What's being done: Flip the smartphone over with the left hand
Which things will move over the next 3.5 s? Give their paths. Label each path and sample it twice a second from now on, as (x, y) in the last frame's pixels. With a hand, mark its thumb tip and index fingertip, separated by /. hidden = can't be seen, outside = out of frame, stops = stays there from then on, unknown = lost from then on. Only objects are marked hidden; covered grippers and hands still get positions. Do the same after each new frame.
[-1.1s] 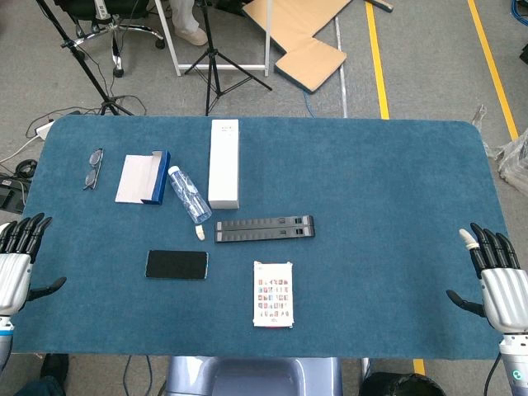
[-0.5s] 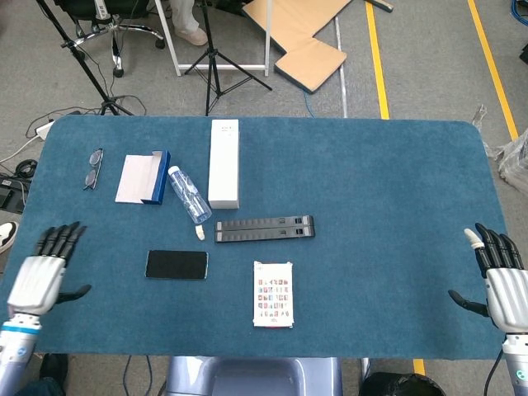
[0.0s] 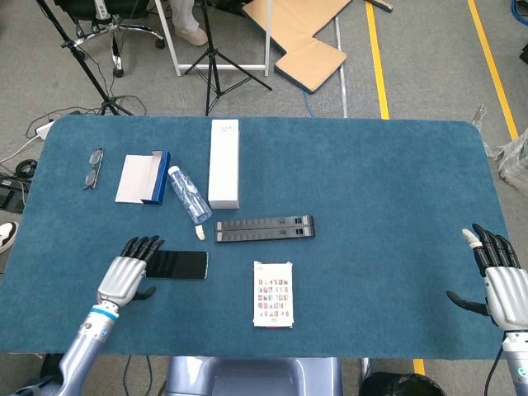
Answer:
turquoise smartphone: (177, 265) (177, 264) (179, 260) (174, 267) (164, 289) (167, 287) (169, 276) (169, 274)
left robot hand: (155, 288)/(163, 240) (172, 283)/(183, 239) (174, 280)/(188, 241) (168, 287)/(185, 252) (156, 303)/(176, 277) (166, 290)/(182, 268) (171, 264)/(183, 235) (112, 254)/(110, 201)
right robot hand: (447, 292)/(464, 230) (447, 293)/(463, 231) (446, 294)/(461, 232) (444, 295)/(458, 233) (442, 295)/(456, 233) stops

